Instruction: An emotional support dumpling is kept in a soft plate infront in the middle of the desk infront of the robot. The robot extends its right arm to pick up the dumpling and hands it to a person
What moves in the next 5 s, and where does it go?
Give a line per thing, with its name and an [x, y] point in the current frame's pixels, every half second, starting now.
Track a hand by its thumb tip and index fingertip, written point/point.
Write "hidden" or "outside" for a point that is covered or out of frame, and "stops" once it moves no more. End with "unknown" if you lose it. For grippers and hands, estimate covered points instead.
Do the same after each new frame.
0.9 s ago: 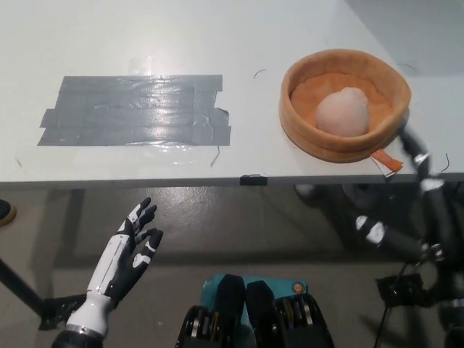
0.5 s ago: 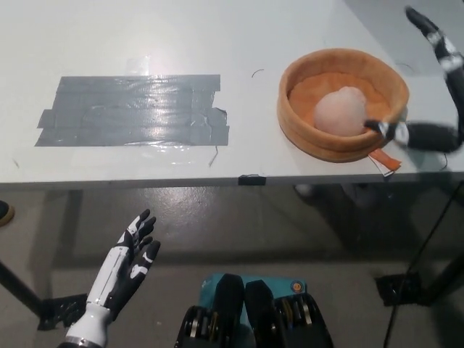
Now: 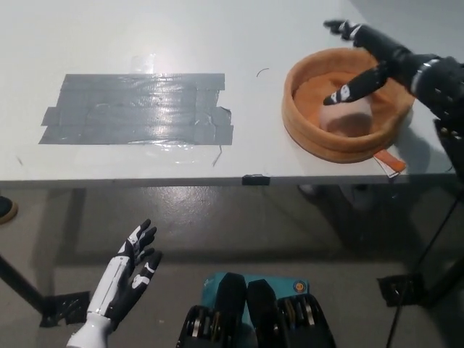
pale pink plush dumpling: [343, 112] [347, 112] [352, 114] [356, 117] [361, 122] [347, 79] [324, 16] [287, 1] [279, 38] [270, 40] hidden
soft orange plate: [346, 106] [346, 106] [346, 106] [347, 107] [358, 110] stops
left robot hand: [160, 253]/[149, 221] [164, 255]/[152, 220] [164, 254]/[152, 219] [164, 251]/[153, 216] [163, 248]/[153, 213] [163, 237]/[154, 202] [164, 235]/[154, 200] [167, 237]/[156, 202] [167, 237]/[157, 202] [171, 234]/[161, 198] [174, 232]/[163, 195]
right robot hand: [325, 102]/[326, 24] [314, 124]/[308, 76] [335, 133]/[322, 88] [347, 138]/[332, 100] [346, 139]/[340, 102] [329, 92]/[329, 49] [313, 16]/[320, 7] [272, 0]/[283, 0] [255, 34]/[274, 0] [246, 40]/[260, 1] [238, 59]/[251, 5]
human hand: outside outside outside outside outside outside [262, 9]/[275, 48] [246, 38]/[279, 90] [221, 30]/[248, 89] [234, 21]/[242, 80] outside

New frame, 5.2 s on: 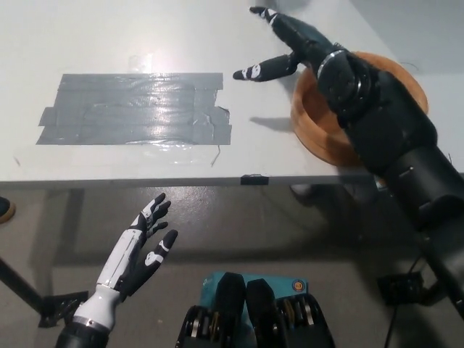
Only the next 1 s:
right robot hand: [235, 75]/[252, 9] [284, 0]/[297, 0] [275, 119]/[303, 19]

